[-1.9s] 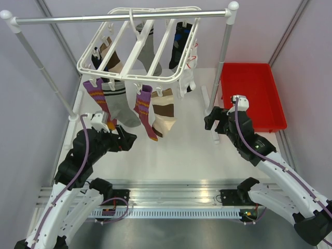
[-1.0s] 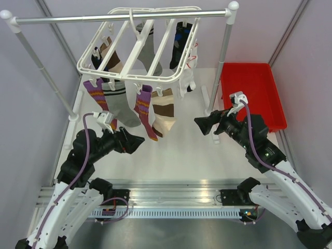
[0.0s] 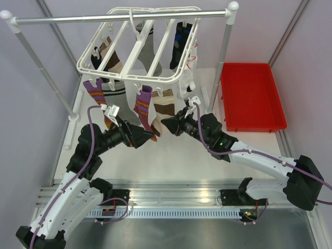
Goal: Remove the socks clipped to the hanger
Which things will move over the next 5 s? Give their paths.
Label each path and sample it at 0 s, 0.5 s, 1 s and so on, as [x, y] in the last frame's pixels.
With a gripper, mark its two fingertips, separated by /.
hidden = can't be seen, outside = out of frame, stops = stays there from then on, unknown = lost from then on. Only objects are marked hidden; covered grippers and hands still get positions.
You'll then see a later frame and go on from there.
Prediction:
brown and beige striped sock: [163, 109] [172, 108] [169, 107] [168, 108] [170, 113] [172, 118] [171, 122] [170, 123] [171, 123] [175, 126] [191, 126]
purple and orange striped sock: [144, 110] [144, 108] [144, 106] [144, 105] [146, 106] [148, 106] [148, 108] [148, 108] [149, 107] [149, 109] [151, 107]
grey sock with black stripes: [119, 105] [119, 105] [118, 105] [119, 105] [120, 105] [122, 105] [125, 107] stops
robot's left gripper: [144, 128]/[153, 133] [149, 126]/[157, 131] [166, 133]/[172, 144] [163, 129]/[168, 133] [156, 127]/[166, 134] [156, 109]/[166, 121] [162, 89]/[174, 102] [167, 79]/[180, 91] [166, 76]/[175, 82] [172, 78]/[172, 79] [171, 79]/[172, 79]
robot's right gripper: [162, 120]/[164, 119] [166, 118]/[167, 118] [161, 122]/[162, 121] [159, 122]/[159, 122] [164, 122]/[164, 121] [168, 133]/[169, 132] [166, 141]/[167, 140] [166, 143]/[166, 142] [167, 143]/[167, 143] [167, 143]/[167, 143] [189, 119]/[189, 119]

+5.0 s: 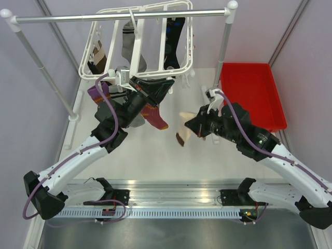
brown and beige striped sock: [189, 127] [215, 116] [240, 106] stops
purple and orange striped sock: [151, 107] [151, 108] [151, 108] [150, 110] [152, 108] [155, 109] [161, 110] stops
grey sock with black stripes: [126, 105] [126, 105] [127, 105] [127, 106] [127, 106] [130, 107] [134, 105] [134, 107] [132, 107] [133, 107] [129, 105]
purple and orange striped sock: [104, 105] [104, 105] [104, 105] [105, 105] [107, 106] [108, 109] [113, 109] [113, 112] [108, 112] [111, 110] [105, 109]
robot's left gripper: [171, 79]/[172, 79] [170, 79]/[171, 79] [171, 79]/[171, 79] [171, 79]/[172, 80] [171, 77]/[172, 78] [173, 78]/[174, 78] [173, 85]/[181, 91] [159, 90]/[168, 99] [150, 95]/[161, 101] [147, 89]/[161, 98] [141, 84]/[156, 93]
robot's right gripper: [186, 123]/[186, 123] [235, 96]/[235, 96] [234, 85]/[249, 94] [199, 102]/[212, 100] [158, 126]/[169, 117] [151, 118]/[153, 116] [157, 114]/[157, 114] [160, 119]/[160, 119] [161, 119]/[161, 119] [162, 121]/[162, 121] [163, 122]/[163, 122]

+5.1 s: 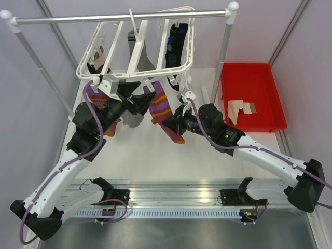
purple and orange striped sock: [162, 111] [161, 111] [160, 112] [160, 112] [170, 114] [186, 126] [225, 109] [240, 107] hidden [242, 105] [242, 105]
grey sock with black stripes: [128, 105] [125, 103] [122, 103] stops
purple and orange striped sock: [103, 108] [107, 102] [104, 102] [103, 103] [105, 104] [103, 102] [102, 102] stops
white plastic clip hanger: [139, 45] [144, 39] [142, 43] stops
robot's left gripper: [141, 82]/[155, 91] [148, 78]/[159, 86] [150, 77]/[155, 80] [152, 78]/[154, 79] [152, 79]/[154, 80] [150, 79]/[152, 80] [147, 78]/[149, 79] [147, 80]/[150, 80] [146, 79]/[149, 79] [148, 78]/[150, 79] [149, 77]/[151, 78]
robot's right gripper: [163, 122]/[163, 122] [162, 124]/[162, 124] [162, 124]/[162, 124] [162, 124]/[162, 124] [172, 124]/[172, 124] [185, 120]/[185, 120] [225, 103]/[225, 103] [235, 84]/[248, 92] [176, 116]/[188, 110] [130, 122]/[143, 111] [120, 120]/[133, 110]

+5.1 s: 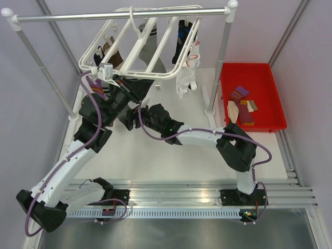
grey sock with black stripes: [120, 104] [125, 107] [131, 105] [137, 102] [147, 102] [153, 103] [156, 105] [160, 105] [159, 108] [158, 110] [156, 109]
purple and orange striped sock: [101, 101] [106, 101] [111, 103] [98, 114] [109, 111] [114, 110] [119, 116] [122, 112] [115, 108] [112, 111] [110, 107]
white plastic clip hanger: [143, 42] [144, 40] [144, 39] [140, 48] [142, 46] [143, 46] [144, 46] [145, 44] [143, 45] stops
robot's left gripper: [150, 77]/[152, 78] [154, 80]/[157, 81] [153, 87]/[163, 94] [143, 97]/[151, 111] [128, 97]/[137, 104] [128, 96]/[139, 101] [134, 95]/[145, 103] [135, 92]/[145, 101] [136, 88]/[145, 97] [128, 85]/[138, 90] [125, 84]/[136, 91]
robot's right gripper: [120, 119]/[130, 111] [131, 122]/[131, 122] [138, 114]/[138, 114] [146, 112]/[146, 112] [156, 109]/[156, 109] [163, 113]/[163, 113] [170, 113]/[170, 113] [173, 114]/[173, 114] [171, 120]/[171, 120] stops

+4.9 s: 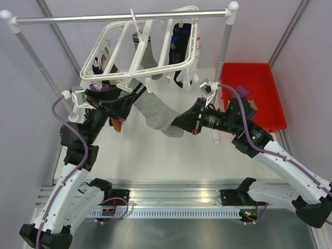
grey sock with black stripes: [156, 109] [156, 109] [156, 109] [168, 117] [199, 129] [232, 105] [241, 101] stops
robot's left gripper: [124, 85]/[135, 92] [126, 80]/[137, 87] [124, 77]/[133, 82] [127, 78]/[127, 79] [126, 76]/[127, 77] [126, 76]/[128, 77] [129, 76]/[130, 77] [130, 77]/[132, 78] [131, 77]/[133, 78] [134, 78]/[136, 78] [136, 78]/[137, 79]
robot's right gripper: [170, 121]/[170, 121] [170, 121]/[170, 121] [171, 120]/[171, 120] [171, 119]/[171, 119] [182, 111]/[182, 111] [234, 91]/[234, 91] [237, 81]/[249, 89] [198, 100]/[213, 101] [139, 125]/[151, 117] [120, 124]/[130, 114] [112, 121]/[119, 114]

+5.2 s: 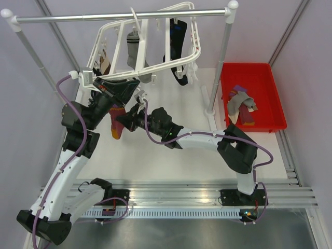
purple and orange striped sock: [114, 112] [118, 108] [119, 106] [121, 105] [127, 106] [133, 108] [135, 108] [139, 109] [142, 110] [142, 111] [141, 115]
robot's left gripper: [136, 79]/[138, 79] [138, 86]/[148, 92] [137, 103]/[145, 115] [139, 120]/[147, 130] [132, 122]/[141, 132] [122, 120]/[133, 127] [117, 108]/[130, 115] [116, 92]/[131, 99] [117, 85]/[131, 91] [122, 85]/[126, 87] [123, 85]/[126, 86]
robot's right gripper: [116, 118]/[117, 118] [122, 116]/[122, 116] [128, 117]/[128, 117] [129, 117]/[129, 117] [136, 116]/[136, 116] [143, 117]/[143, 117] [147, 118]/[147, 118] [150, 119]/[150, 119] [151, 120]/[151, 120] [151, 120]/[151, 120] [157, 123]/[157, 123]

